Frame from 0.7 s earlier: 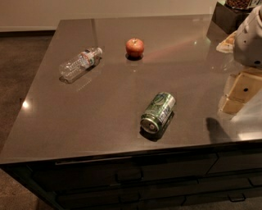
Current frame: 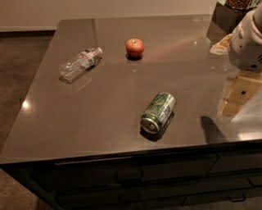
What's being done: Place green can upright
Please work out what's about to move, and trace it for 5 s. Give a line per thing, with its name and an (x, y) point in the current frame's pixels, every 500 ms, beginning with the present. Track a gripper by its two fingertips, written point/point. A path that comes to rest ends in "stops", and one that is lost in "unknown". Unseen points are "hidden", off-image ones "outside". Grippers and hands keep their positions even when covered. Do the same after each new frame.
green can: (158, 113) (158, 113) (158, 113) (158, 113) (158, 113) (158, 113) (158, 113) (155, 111) (156, 103) (157, 90) (153, 81)
robot gripper: (211, 51)/(221, 118) (193, 62)/(215, 125) (174, 73)/(210, 132) (161, 78)/(202, 132) (147, 84)/(194, 132) (136, 91)/(188, 133) (129, 101)/(185, 137) (134, 110)/(166, 132) (137, 101)/(157, 122) (138, 84)/(152, 107) (135, 74)/(144, 94)

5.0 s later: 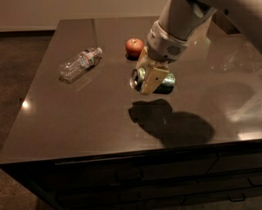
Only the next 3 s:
green can: (153, 81) (142, 79) (133, 73) (127, 70) (122, 70) (120, 72) (120, 74)
robot gripper: (135, 74)/(144, 94) (126, 70)/(131, 87) (119, 63)/(120, 77) (116, 59)/(114, 71) (113, 59)/(109, 70) (113, 60)/(107, 70) (114, 62)/(108, 71)

